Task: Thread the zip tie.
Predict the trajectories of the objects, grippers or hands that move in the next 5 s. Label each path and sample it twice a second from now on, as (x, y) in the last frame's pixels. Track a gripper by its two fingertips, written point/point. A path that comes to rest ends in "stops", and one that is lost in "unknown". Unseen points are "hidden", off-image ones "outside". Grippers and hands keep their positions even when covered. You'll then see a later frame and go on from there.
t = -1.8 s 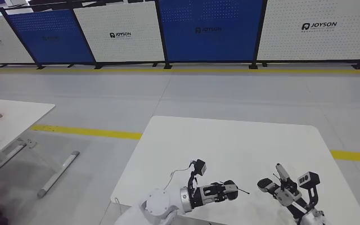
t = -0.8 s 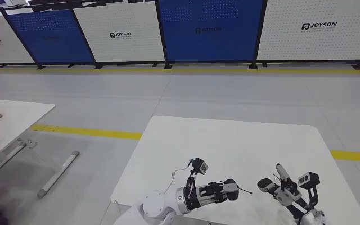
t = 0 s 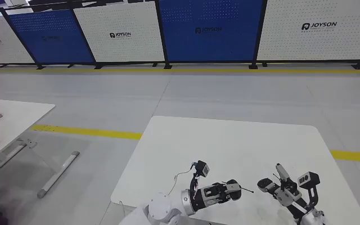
robot's left gripper: (242, 185)/(242, 185) (242, 185)/(242, 185) (242, 185)/(242, 185) (242, 185)/(242, 185) (242, 185)/(242, 185) (240, 180)/(240, 180) (238, 176)/(238, 175) (241, 180)/(241, 180) stops
robot's right gripper: (278, 164)/(259, 181) (287, 163)/(273, 177) (291, 163)/(284, 179) (284, 169)/(294, 186) (285, 168)/(294, 185) (285, 168)/(294, 185) (285, 168)/(294, 185) (285, 168)/(294, 185) (289, 175)/(305, 188) (290, 179)/(309, 191) (286, 182)/(308, 191)

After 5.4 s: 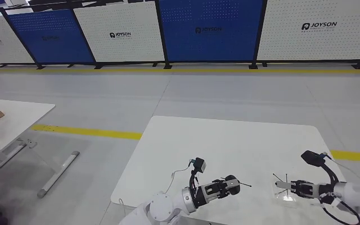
robot's right gripper: (276, 184)/(301, 189) (274, 183)/(300, 188) (272, 181)/(299, 187) (272, 178)/(301, 186) (274, 176)/(304, 186) (282, 179)/(297, 185) (280, 180)/(292, 184) (281, 183)/(290, 186) (281, 183)/(289, 185) (284, 184)/(285, 184) (286, 184)/(287, 184)

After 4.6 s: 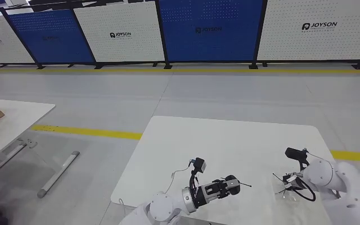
black zip tie: (237, 182) (237, 182) (237, 182) (237, 182) (237, 182) (237, 182) (237, 182) (238, 183) (242, 185) stops
black zip tie: (286, 185) (288, 185) (290, 185) (290, 184) (290, 181) (291, 178) (292, 180) (291, 179) (289, 179) (288, 179) (291, 177)
robot's left gripper: (240, 180)/(240, 180) (240, 180)/(240, 180) (240, 180)/(240, 180) (240, 180)/(240, 180) (240, 180)/(240, 180) (240, 180)/(240, 180) (240, 180)/(240, 180) (240, 180)/(240, 180) (242, 180)/(242, 180) (247, 184)/(247, 184) (247, 184)/(247, 184)
robot's right gripper: (284, 184)/(285, 184) (288, 184)/(288, 184) (289, 184)/(289, 184) (289, 179)/(289, 179) (288, 180)/(288, 180) (291, 176)/(292, 176) (291, 176)/(292, 176) (286, 174)/(286, 174) (285, 174)/(286, 174) (285, 174)/(286, 174) (293, 168)/(293, 168)

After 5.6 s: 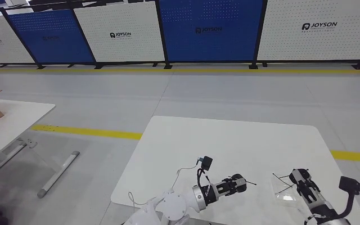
black zip tie: (294, 174) (291, 177) (289, 180) (287, 183) (287, 181) (286, 180) (284, 180) (280, 179) (277, 179) stops
robot's right gripper: (293, 169)/(293, 169) (292, 169)/(292, 169) (287, 177)/(287, 177) (286, 177)/(287, 177) (286, 177)/(286, 177) (286, 175)/(286, 175) (280, 175)/(280, 175) (282, 175)/(282, 175) (277, 173)/(277, 173) stops

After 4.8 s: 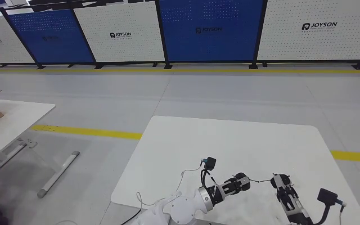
black zip tie: (275, 179) (275, 179) (274, 179) (274, 179) (276, 179) (276, 179) (276, 179) (275, 180) (272, 180) (267, 177) (267, 176)
robot's right gripper: (275, 174)/(275, 174) (273, 173)/(273, 173) (275, 174)/(275, 174) (273, 174)/(274, 174) (275, 173)/(276, 173) (275, 173)/(276, 173) (275, 173)/(276, 173) (275, 175)/(275, 175) (273, 175)/(273, 175) (267, 172)/(267, 172) (267, 171)/(267, 171)

